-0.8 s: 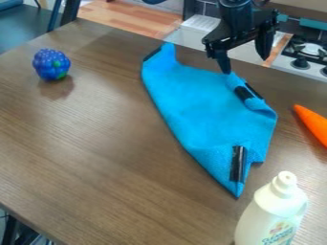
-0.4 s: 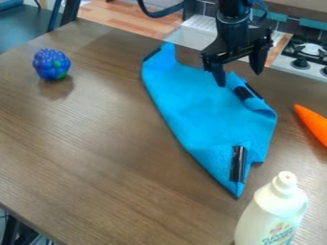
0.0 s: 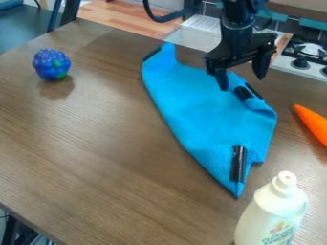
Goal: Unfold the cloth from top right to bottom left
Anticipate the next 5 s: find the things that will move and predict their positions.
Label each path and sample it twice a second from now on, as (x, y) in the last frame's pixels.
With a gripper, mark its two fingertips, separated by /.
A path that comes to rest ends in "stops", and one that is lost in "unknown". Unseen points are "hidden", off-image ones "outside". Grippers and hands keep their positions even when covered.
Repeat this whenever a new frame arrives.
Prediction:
blue cloth: (211, 118) (211, 118) (212, 118) (213, 118) (213, 117) (212, 118) (203, 113) (192, 119) (182, 125) (173, 130) (172, 131)
black robot gripper: (224, 91)/(261, 80) (227, 103)/(259, 92) (239, 103)/(258, 99) (243, 102)/(256, 98) (234, 87)/(245, 84) (177, 89)/(189, 84) (119, 78)/(131, 74) (106, 88)/(118, 85) (93, 99)/(105, 95) (80, 105)/(94, 102) (72, 100)/(96, 97)

